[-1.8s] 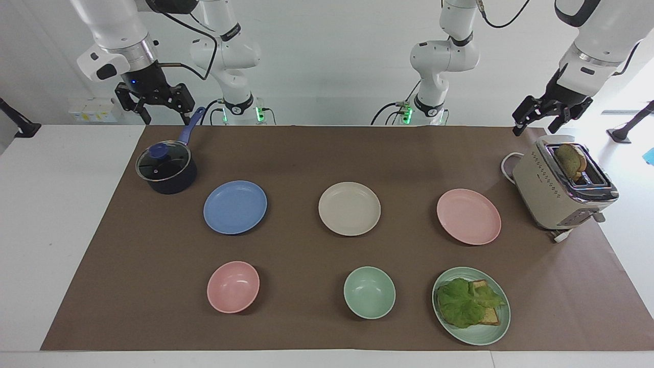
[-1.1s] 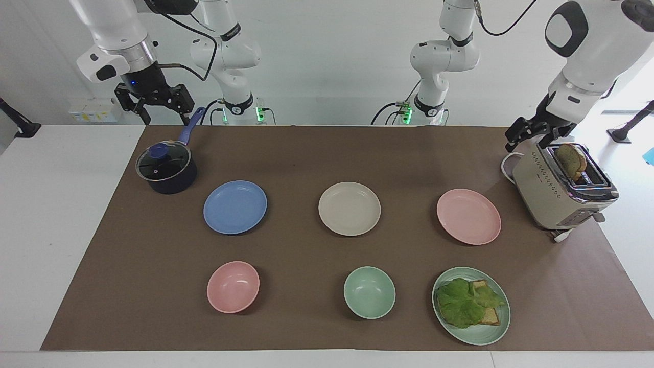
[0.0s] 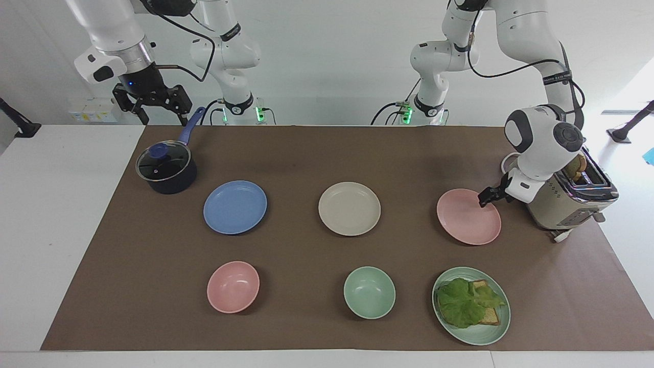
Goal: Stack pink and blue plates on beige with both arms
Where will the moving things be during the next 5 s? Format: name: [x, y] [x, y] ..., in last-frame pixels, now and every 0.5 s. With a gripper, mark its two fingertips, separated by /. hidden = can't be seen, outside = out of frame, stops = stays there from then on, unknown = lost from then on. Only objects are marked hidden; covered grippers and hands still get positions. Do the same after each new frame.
pink plate: [469, 217] [468, 217] [468, 217] [464, 211] [448, 203] [426, 195] [370, 199] [355, 207] stops
robot's left gripper: [484, 205]/[508, 201] [485, 204]/[497, 202] [487, 203]/[491, 202] [489, 202]/[490, 202] [491, 194]/[492, 194] [455, 187]/[456, 187] [395, 190]/[396, 190] [383, 200]/[384, 199] [378, 201]/[381, 200] [374, 200]/[397, 196] [446, 173]/[475, 169]
robot's right gripper: [147, 122]/[184, 123] [148, 122]/[184, 123] [148, 122]/[184, 123] [147, 122]/[184, 123] [147, 122]/[184, 123] [146, 122]/[182, 123] [146, 122]/[182, 123] [146, 122]/[182, 123] [145, 122]/[180, 124] [144, 124]/[179, 126] [157, 166]/[189, 166]

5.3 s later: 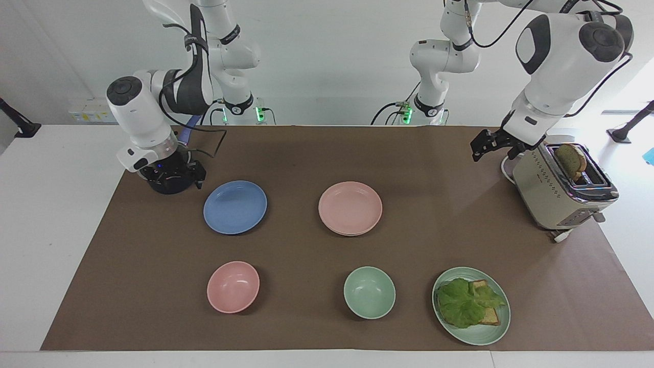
blue plate: [235, 206] [235, 206] [235, 206] [234, 206] [227, 190] [253, 178] [304, 181] [332, 190] [343, 196] [346, 201] [346, 201]
robot's left gripper: [477, 159]/[510, 157] [511, 137]/[544, 135] stops
robot's right gripper: [169, 188]/[199, 187] [188, 209]/[215, 206] [198, 210]/[213, 208] [203, 208]/[205, 207] [187, 189]/[189, 188] [215, 181]/[216, 180] [277, 182]/[279, 182] [306, 191]/[308, 191] [316, 197]/[317, 197] [310, 200]/[319, 199] [287, 206]/[316, 203]

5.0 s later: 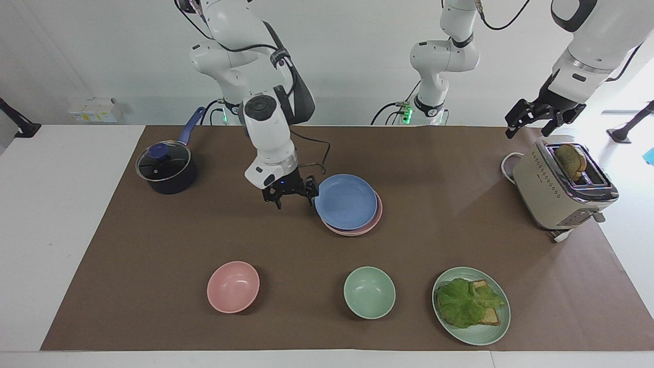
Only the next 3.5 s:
robot's right gripper: [281, 207]/[310, 204] [223, 190]/[255, 190] [176, 157]/[210, 158] [148, 133]/[183, 134] [142, 126]/[179, 129] [144, 122]/[181, 124] stops

